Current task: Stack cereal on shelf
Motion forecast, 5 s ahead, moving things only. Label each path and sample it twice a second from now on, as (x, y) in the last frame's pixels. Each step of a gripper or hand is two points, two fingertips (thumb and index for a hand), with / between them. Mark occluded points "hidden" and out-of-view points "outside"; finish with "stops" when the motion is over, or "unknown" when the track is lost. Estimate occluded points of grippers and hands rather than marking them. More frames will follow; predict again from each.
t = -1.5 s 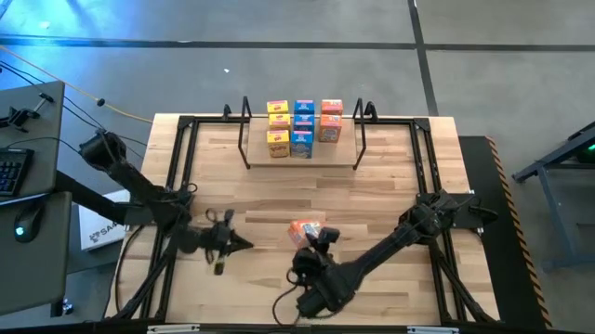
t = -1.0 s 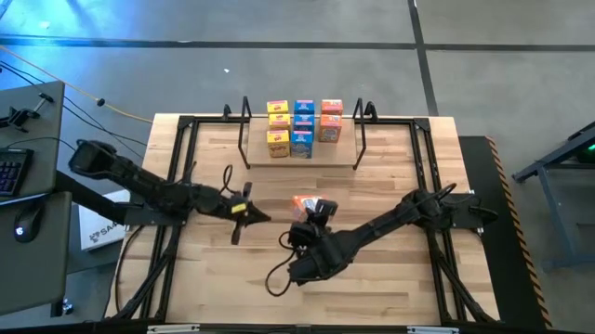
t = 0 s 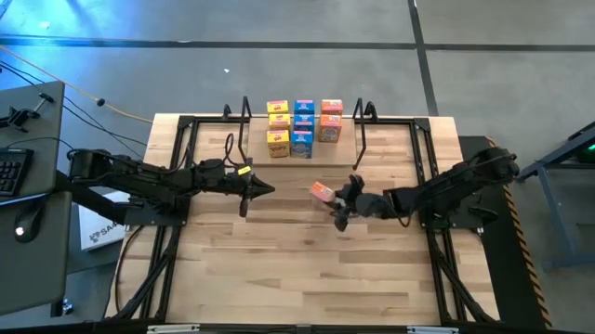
robot's left gripper: (275, 190)/(275, 190) (293, 191)/(293, 191) (306, 182)/(306, 182) (311, 187)/(311, 187) (311, 189)/(311, 189) (310, 193)/(310, 193) (305, 188)/(305, 188) (291, 182)/(291, 182) (262, 172)/(262, 172) (256, 169)/(256, 169) (254, 166)/(254, 166)
robot's right gripper: (324, 200)/(327, 194) (320, 206)/(325, 192) (334, 214)/(335, 213) (328, 202)/(328, 202) (327, 196)/(328, 196) (329, 204)/(332, 198) (333, 205)/(338, 195) (326, 197)/(331, 189) (314, 202)/(321, 185) (313, 204)/(320, 188) (314, 201)/(318, 191)

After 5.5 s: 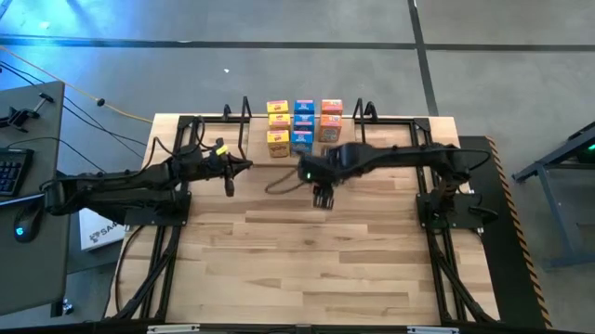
orange cereal box: (328, 160) (331, 136) (329, 140) stops
robot's left gripper: (253, 163)/(253, 163) (251, 159)/(251, 159) (250, 158)/(250, 158) (250, 158)/(250, 158) (250, 157)/(250, 157) (250, 158)/(250, 158) (250, 158)/(250, 158) (249, 159)/(249, 159) (245, 158)/(245, 158) (244, 160)/(244, 160) (239, 156)/(239, 156)
robot's right gripper: (316, 189)/(319, 177) (326, 150)/(327, 139) (325, 147)/(327, 135) (326, 141)/(328, 128) (319, 139)/(320, 131) (314, 135)/(314, 134) (315, 136)/(315, 136) (310, 139)/(310, 139) (330, 163)/(330, 163) (359, 170)/(359, 170) (376, 170)/(376, 170)

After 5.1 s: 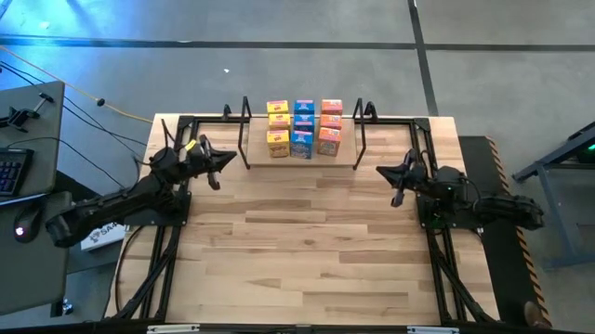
gloved human hand: outside outside outside outside outside outside (2, 250)/(13, 240) (9, 228)/(25, 217) (12, 218)/(30, 208) stops

